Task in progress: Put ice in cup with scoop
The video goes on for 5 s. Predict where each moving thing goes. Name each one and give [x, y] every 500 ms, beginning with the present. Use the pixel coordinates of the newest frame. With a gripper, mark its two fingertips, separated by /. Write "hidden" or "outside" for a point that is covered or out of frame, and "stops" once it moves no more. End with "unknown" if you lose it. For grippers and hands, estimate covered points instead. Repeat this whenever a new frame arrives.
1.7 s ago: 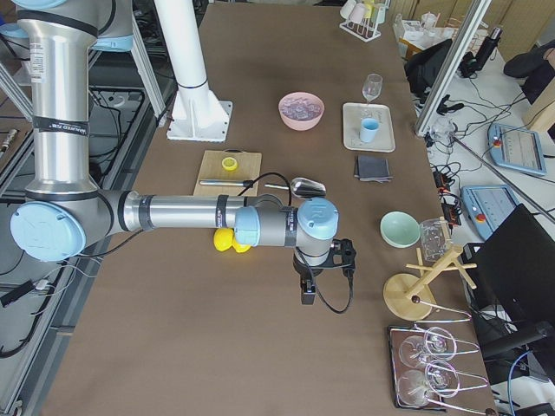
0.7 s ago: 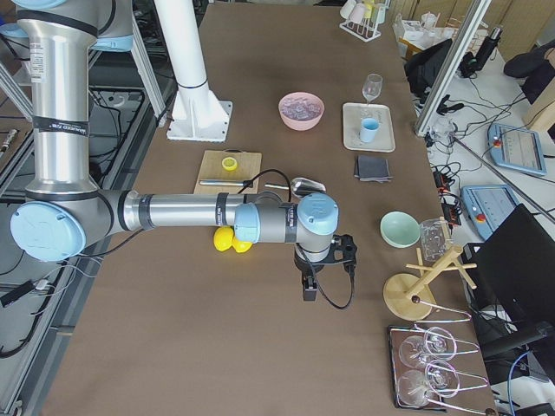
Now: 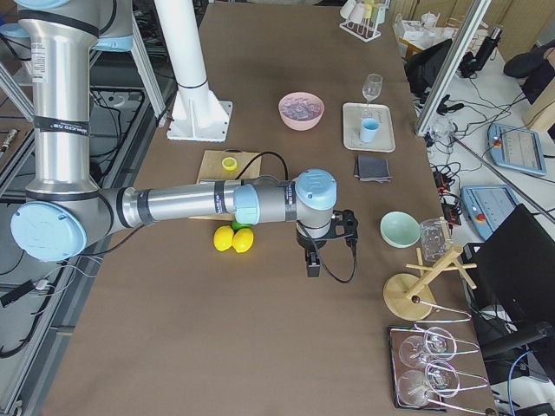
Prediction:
robot's left gripper: outside outside outside outside [315, 4]/[312, 9] [318, 27]/[310, 31] [312, 45]/[300, 50] [307, 55]/[293, 59] [304, 69]/[289, 73] [301, 74]/[285, 78] [300, 76]/[284, 80]
robot's right gripper: [308, 242]/[311, 271] [304, 204]/[305, 230] [297, 180]/[296, 202] [285, 177]/[284, 196] [276, 179]/[275, 197] [272, 179]/[272, 196] [272, 183]/[271, 195] [272, 183]/[272, 194] [273, 182]/[272, 193] [273, 183]/[273, 192] [273, 188]/[273, 192]

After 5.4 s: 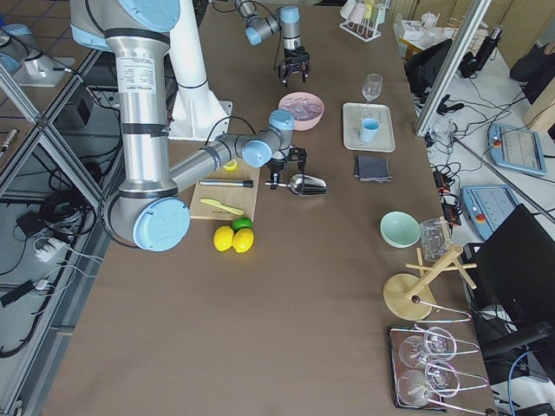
metal scoop: [303, 185] [315, 181] [325, 177] [325, 171] [324, 167] [322, 166] [321, 161] [321, 148] [310, 128] [300, 114] [292, 102]
robot's left gripper: [301, 84]/[285, 88] [302, 89]/[285, 94] [302, 90]/[284, 95] [304, 91]/[286, 96] [304, 95]/[286, 99] [306, 93]/[288, 97] [306, 92]/[288, 97] [306, 93]/[289, 98] stops
robot's right gripper: [273, 185]/[273, 189] [281, 182]/[282, 186] [296, 185]/[298, 189] [299, 180]/[301, 184] [297, 179]/[301, 182] [299, 175]/[303, 178] [304, 174]/[308, 176] [303, 155]/[308, 157] [292, 131]/[297, 132] [281, 116]/[286, 118] [280, 99]/[285, 101]

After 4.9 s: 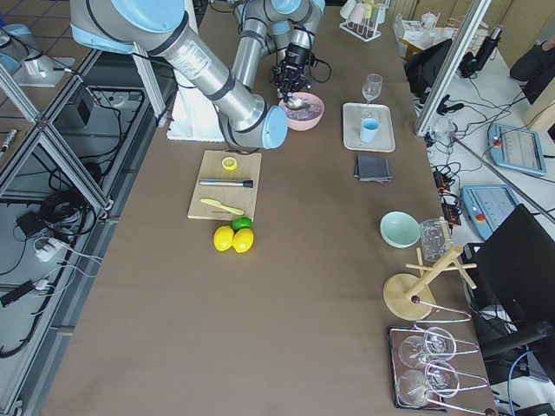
metal scoop: [292, 101] [291, 102] [290, 103] [290, 105] [290, 107] [290, 109] [290, 109] [291, 110] [292, 112] stops
robot's right gripper: [279, 101]/[284, 103] [283, 95]/[287, 97] [279, 94]/[284, 95] [277, 96]/[282, 97] [279, 100]/[284, 101] [280, 103]/[284, 104] [279, 105]/[284, 106] [281, 108]/[285, 109] [282, 112]/[286, 113] [282, 117]/[287, 118] [283, 119]/[287, 119]

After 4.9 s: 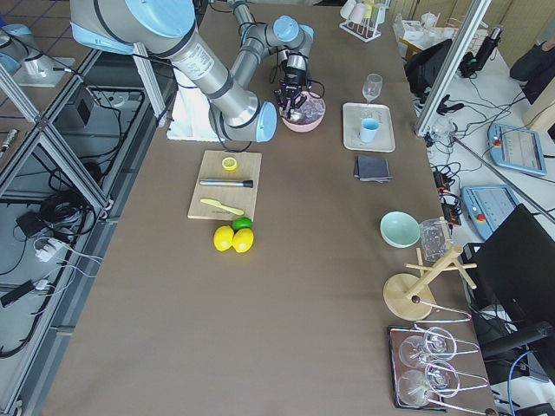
metal scoop: [295, 114] [295, 114] [295, 114] [296, 114] [297, 114] [299, 114] [300, 115] [301, 116] [302, 117] [303, 114] [306, 113]
robot's right gripper: [283, 118]/[287, 119] [283, 122]/[288, 123] [284, 120]/[288, 121] [283, 122]/[288, 123] [285, 126]/[289, 127] [286, 124]/[291, 125] [288, 125]/[292, 126] [288, 131]/[293, 131] stops

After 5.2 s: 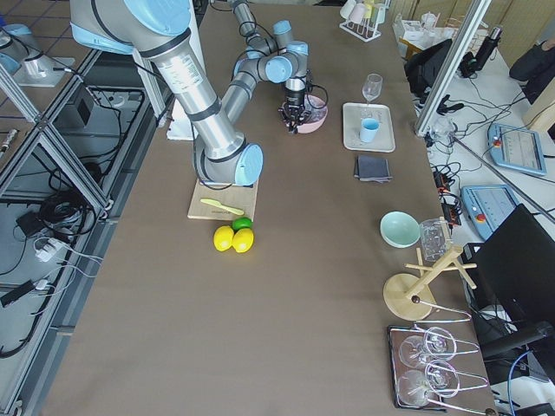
metal scoop: [307, 113] [310, 109] [315, 106] [319, 103] [320, 102] [325, 104] [333, 107] [344, 110] [355, 114] [358, 115] [353, 115]
robot's left gripper: [308, 95]/[291, 101] [308, 95]/[291, 101] [309, 95]/[292, 101] [309, 95]/[292, 101] [309, 95]/[292, 100] [310, 93]/[293, 98] [314, 86]/[296, 92] [313, 79]/[296, 85] [313, 76]/[296, 82] stops
robot's right gripper: [291, 132]/[295, 133] [292, 130]/[296, 131] [297, 128]/[301, 129] [302, 125]/[306, 127] [303, 125]/[307, 127] [304, 126]/[308, 128] [313, 124]/[317, 127] [332, 119]/[335, 122] [338, 119]/[342, 123] [336, 116]/[340, 119] [336, 114]/[339, 117]

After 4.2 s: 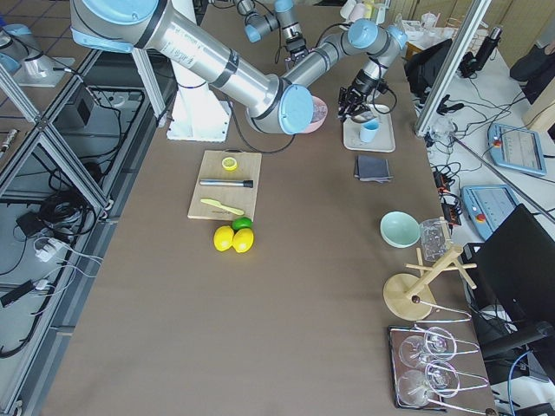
metal scoop: [361, 115] [355, 115] [350, 115] [345, 114] [350, 114] [354, 116] [355, 122] [338, 138] [322, 152] [310, 163] [308, 170]
robot's left gripper: [314, 75]/[296, 82] [314, 73]/[297, 80] [313, 71]/[295, 77] [313, 64]/[297, 71] [315, 61]/[298, 68] [315, 61]/[298, 68] [314, 58]/[298, 65] [314, 49]/[299, 57] [315, 35]/[301, 42] [315, 22]/[303, 29] [309, 9]/[301, 16]
robot's right gripper: [337, 119]/[341, 122] [337, 114]/[341, 117] [332, 115]/[335, 118] [328, 113]/[332, 116] [331, 112]/[335, 115] [336, 114]/[339, 117] [331, 120]/[335, 124] [316, 140]/[320, 144] [290, 155]/[292, 159] [277, 170]/[278, 174] [280, 170]/[280, 174]

